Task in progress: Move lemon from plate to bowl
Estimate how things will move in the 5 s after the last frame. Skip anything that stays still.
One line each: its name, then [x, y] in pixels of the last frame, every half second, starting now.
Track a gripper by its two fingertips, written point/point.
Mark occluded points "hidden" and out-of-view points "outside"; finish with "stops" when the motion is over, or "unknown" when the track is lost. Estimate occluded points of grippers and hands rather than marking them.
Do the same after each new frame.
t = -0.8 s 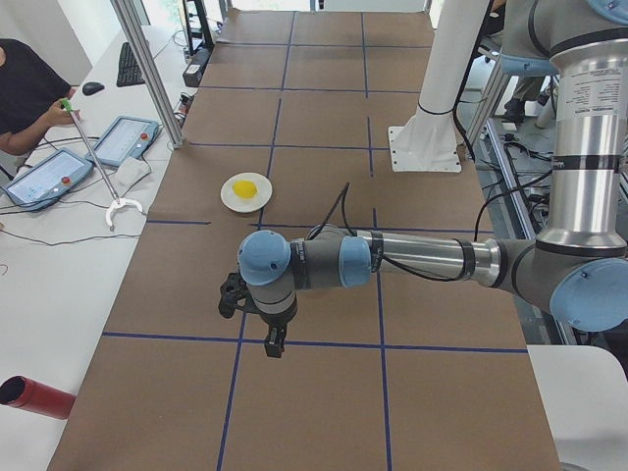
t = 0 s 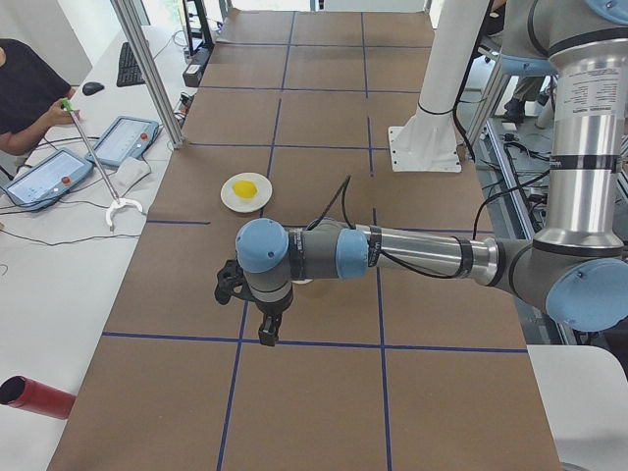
yellow lemon: [245, 189] [245, 189] [245, 189] [245, 189] [245, 189] [245, 189] [245, 189] [245, 190] [245, 190] [254, 194] [276, 218]
robot's left gripper: [274, 337]/[284, 300] [263, 290]/[275, 259] [258, 229]/[270, 204] [247, 202]/[257, 181] [236, 198]/[246, 179] [236, 195]/[244, 177] [240, 198]/[248, 179] [241, 200]/[248, 183] [242, 201]/[247, 187] [241, 194]/[245, 179] [278, 235]/[283, 219]

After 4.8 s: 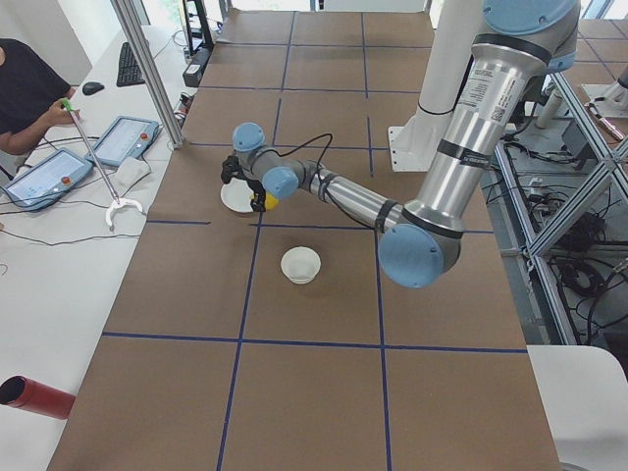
yellow lemon: [266, 201] [289, 237] [304, 262] [306, 268] [306, 268] [306, 268] [306, 268] [306, 268] [306, 268] [306, 268] hidden
robot's left gripper: [261, 209]/[266, 194] [292, 261]/[297, 244] [298, 270]/[302, 254] [297, 272]/[302, 250] [295, 275]/[302, 251] [277, 310]/[289, 282] [270, 342]/[282, 308] [286, 342]/[292, 305] [286, 337]/[292, 301] [280, 336]/[287, 300] [280, 349]/[287, 312]

